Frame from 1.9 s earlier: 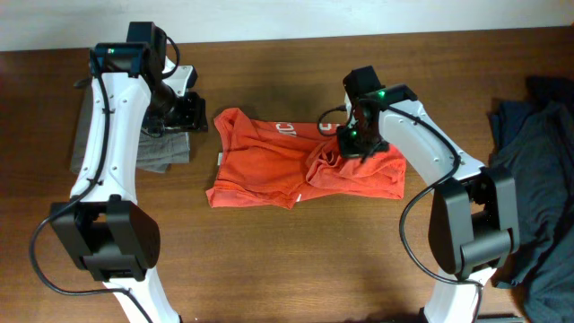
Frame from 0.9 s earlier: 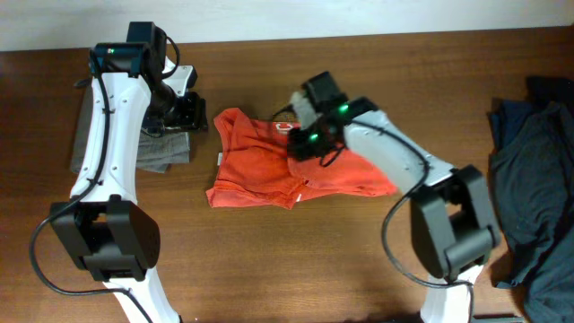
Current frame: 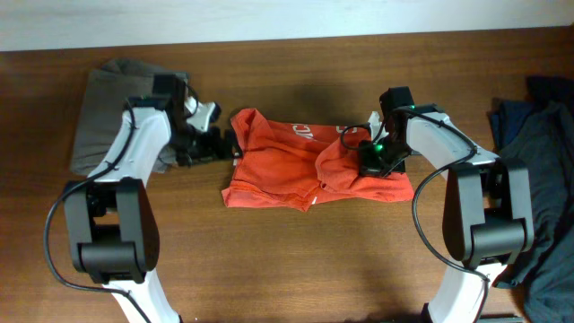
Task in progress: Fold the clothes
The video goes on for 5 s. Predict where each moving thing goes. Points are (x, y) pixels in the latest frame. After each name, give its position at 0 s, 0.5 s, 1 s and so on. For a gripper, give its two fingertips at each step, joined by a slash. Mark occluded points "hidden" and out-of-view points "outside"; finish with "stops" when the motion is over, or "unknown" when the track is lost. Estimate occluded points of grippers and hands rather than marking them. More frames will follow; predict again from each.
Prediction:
red T-shirt with white lettering: (309, 165) (285, 165) (261, 164) (255, 158) (261, 160) (267, 162) (270, 163) stops
robot's left gripper: (208, 158)/(241, 153) (252, 168)/(277, 166) (230, 172)/(230, 172) (252, 136)/(254, 137) (268, 152)/(287, 164) (210, 117)/(228, 118) (238, 136)/(238, 136) (276, 127)/(276, 127) (303, 152)/(316, 155) (246, 126)/(246, 126) (278, 186)/(278, 186)
robot's right gripper: (361, 174)/(362, 174) (361, 174)/(362, 174) (373, 144)/(375, 144) (380, 136)/(383, 136) (381, 139)/(383, 139) (350, 139)/(355, 138) (353, 145)/(357, 144) (364, 142)/(369, 142) (381, 141)/(388, 141) stops

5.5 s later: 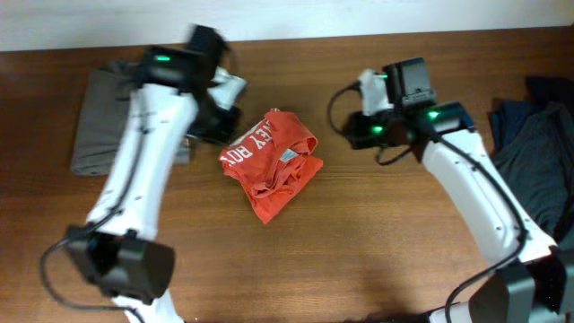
red T-shirt with white lettering: (272, 161) (272, 162) (272, 163) (273, 163) (272, 172) (272, 180) (272, 187) (272, 187) (274, 189) (276, 191) (276, 193)
robot's left gripper: (224, 141)/(228, 142) (163, 128)/(179, 127) (182, 126)/(203, 125) (218, 145)/(237, 147) (247, 178)/(247, 178) (240, 207)/(242, 207) stops
robot's right gripper: (341, 131)/(348, 129) (284, 201)/(286, 201) (321, 169)/(323, 168) (279, 152)/(280, 152) (321, 173)/(321, 173) (307, 158)/(314, 157) (293, 170)/(301, 170) (283, 172)/(296, 173) (284, 170)/(291, 171) (310, 174)/(311, 174) (327, 185)/(329, 185)

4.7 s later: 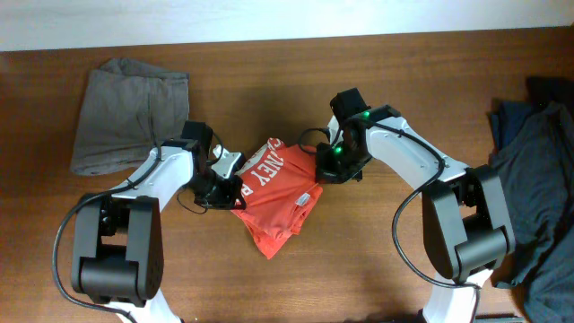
red T-shirt with white lettering: (277, 192) (276, 194) (275, 196) (275, 198) (280, 197) (286, 195) stops
robot's left gripper: (242, 207)/(244, 207) (236, 206)/(241, 206) (215, 194)/(233, 188) (223, 218)/(231, 213) (224, 210)/(231, 207) (211, 199)/(211, 199) (222, 182)/(230, 178) (247, 182)/(256, 180) (249, 182)/(252, 181) (250, 182)/(251, 182) (238, 182)/(241, 181)
robot's right gripper: (318, 180)/(318, 180) (335, 173)/(344, 173) (302, 143)/(313, 138) (288, 162)/(303, 150) (295, 161)/(296, 160) (320, 173)/(329, 169) (317, 148)/(334, 140) (307, 157)/(322, 150) (306, 166)/(309, 165) (333, 159)/(333, 159) (339, 166)/(349, 164)

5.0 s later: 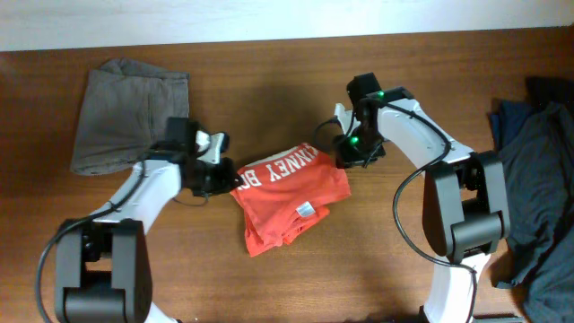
red T-shirt with white lettering: (288, 195) (285, 193) (285, 193) (285, 193) (289, 193) (293, 189) (297, 187) (298, 188) (286, 133) (231, 112) (167, 102)
robot's left gripper: (238, 182)/(241, 181) (226, 180)/(236, 177) (222, 209)/(253, 199) (228, 225)/(255, 203) (260, 223)/(275, 203) (265, 213)/(278, 197) (268, 194)/(281, 182) (280, 184)/(281, 183) (278, 142)/(280, 142) (158, 59)/(160, 56) (133, 108)/(133, 104)
robot's right gripper: (339, 166)/(349, 164) (330, 171)/(340, 170) (317, 169)/(322, 167) (303, 187)/(303, 187) (300, 187)/(300, 187) (300, 188)/(301, 188) (300, 193)/(301, 193) (301, 194)/(301, 194) (342, 161)/(343, 161) (365, 150)/(365, 150) (367, 155)/(367, 155)

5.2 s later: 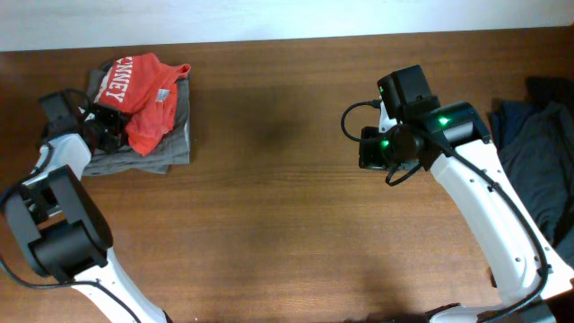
robot's left gripper: (131, 121)/(132, 116) (52, 100)/(61, 74) (112, 124)/(156, 138) (135, 132)/(193, 165) (137, 143)/(194, 174) (138, 149)/(194, 180) (138, 149)/(194, 180) (138, 149)/(194, 180) (138, 149)/(194, 180) (146, 140)/(202, 168) (153, 194)/(207, 210)
robot's right gripper: (368, 156)/(368, 156) (371, 155)/(371, 155) (392, 106)/(409, 105) (432, 160)/(493, 148) (429, 162)/(489, 151) (454, 164)/(510, 171) (413, 204)/(457, 207) (405, 201)/(447, 203) stops

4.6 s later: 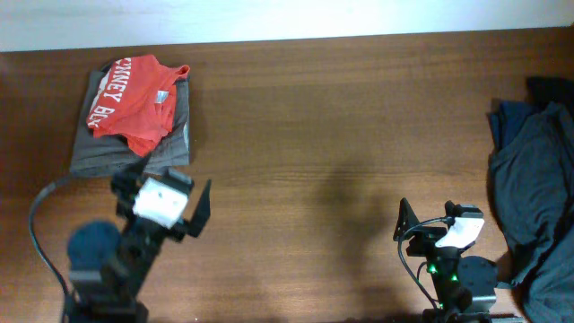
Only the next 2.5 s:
robot's left gripper: (152, 155)/(206, 181) (153, 194)/(207, 208) (164, 200)/(212, 213) stops

